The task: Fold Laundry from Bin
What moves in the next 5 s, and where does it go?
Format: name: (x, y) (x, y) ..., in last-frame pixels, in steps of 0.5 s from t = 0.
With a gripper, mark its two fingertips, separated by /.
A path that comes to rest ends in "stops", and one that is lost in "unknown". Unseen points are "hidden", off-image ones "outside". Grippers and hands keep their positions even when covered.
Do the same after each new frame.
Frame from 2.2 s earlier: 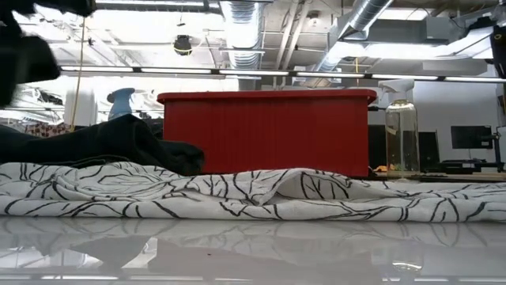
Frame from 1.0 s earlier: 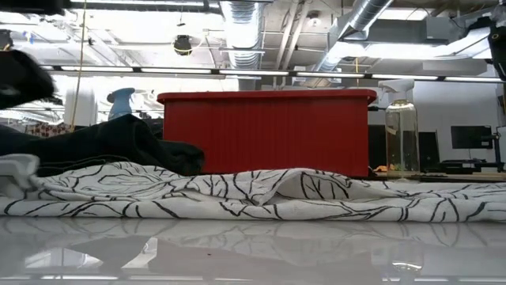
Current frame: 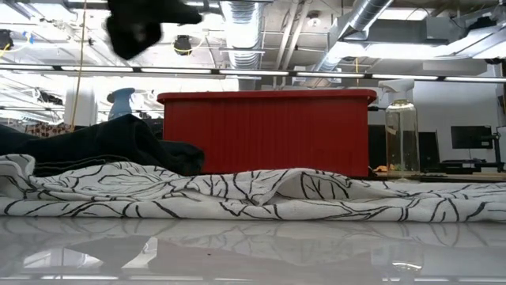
white garment with black line pattern: (253, 195) (253, 195) (253, 195) (254, 196) (255, 196) (256, 196) (261, 193) (269, 188) (270, 189) (267, 191) (266, 192)
robot's left gripper: (196, 14)/outside (226, 24)/outside (229, 47)/(233, 13) (239, 50)/(245, 20) (240, 50)/(244, 19) (254, 82)/(258, 47) (299, 175)/(311, 137) (349, 124)/(365, 64) (360, 68)/outside outside outside
robot's right gripper: outside outside outside outside outside outside outside (409, 128)/(410, 129) (369, 134)/(370, 135) (328, 104)/(349, 135) (397, 118)/(413, 131)

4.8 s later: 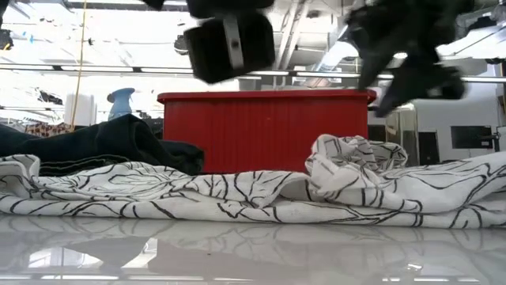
robot's right gripper: (351, 83)/(369, 111) (412, 140)/(423, 148) (391, 156)/(403, 165) (299, 140)/(309, 148) (347, 125)/(355, 136) (359, 166)/(365, 172) (376, 149)/(380, 153) (387, 171)/(388, 172) (366, 179)/(368, 181) (295, 147)/(298, 149) (353, 108)/(356, 111)

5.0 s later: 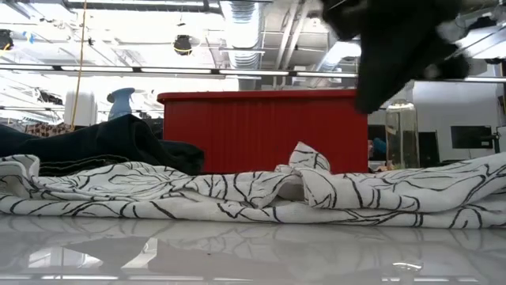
robot's left gripper: outside outside outside (310, 96)/(326, 59) (304, 121)/(320, 99) (298, 133)/(309, 122) (328, 98)/(328, 98) (368, 131)/(368, 131) (362, 145)/(362, 145) (357, 150)/(357, 150) (344, 162)/(344, 162)
robot's right gripper: (353, 108)/(356, 111) (483, 125)/outside (465, 162)/outside (448, 164)/outside (426, 162)/(481, 170) (428, 158)/(483, 169) (426, 156)/(481, 169) (401, 85)/(445, 108) outside/(402, 24) outside outside

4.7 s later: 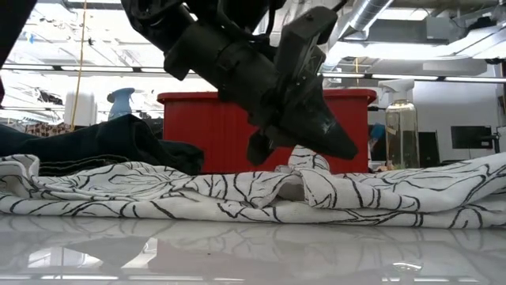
robot's left gripper: (355, 151)/(355, 151) (346, 159)/(346, 159) (349, 88)/(349, 88) (327, 186)/(327, 186) (362, 193)/(362, 193) (422, 114)/(422, 114) (394, 92)/(394, 92) (365, 146)/(365, 146) (376, 154)/(376, 154) (380, 147)/(380, 147) (421, 99)/(421, 99)
robot's right gripper: outside outside outside outside outside outside outside outside (480, 3)/(484, 66) (489, 119)/outside (479, 156)/outside

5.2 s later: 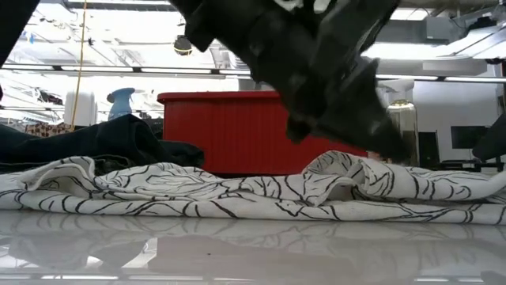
robot's left gripper: (411, 149)/(411, 149) (323, 190)/(323, 190) (422, 45)/(422, 45) (441, 111)/(441, 111) outside outside outside outside (225, 15)/(225, 14) (260, 109)/(260, 109) (258, 140)/(258, 140)
robot's right gripper: (480, 156)/outside (475, 158)/outside (469, 157)/(504, 202) (469, 158)/(504, 202) (469, 157)/(504, 202) (462, 155)/(497, 199) (439, 151)/(474, 194) (431, 151)/(466, 193) (427, 153)/(462, 194) (429, 156)/(466, 196) (434, 164)/(472, 201)

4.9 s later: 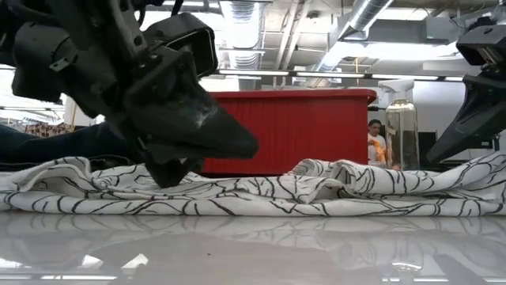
white garment with black line pattern: (264, 188) (270, 188) (272, 189) (274, 189) (274, 189) (273, 189) (272, 189) (270, 189) (275, 188) (308, 182) (348, 169)
robot's left gripper: (253, 144)/(253, 144) (277, 100)/(277, 100) (255, 117)/(255, 117) (251, 115)/(251, 115) (250, 115)/(250, 115) (251, 120)/(251, 120) (253, 124)/(253, 124) (250, 137)/(250, 137) (266, 66)/(266, 66) (167, 82)/(167, 82) (143, 133)/(143, 133)
robot's right gripper: (432, 162)/(470, 199) (444, 184)/(486, 212) (424, 113)/(457, 146) (444, 130)/(486, 150) (452, 172)/(495, 190) (452, 182)/(493, 204) (443, 174)/(482, 192) (447, 198)/(478, 213) (467, 208)/(471, 209) (504, 160)/outside (482, 77)/(485, 79)

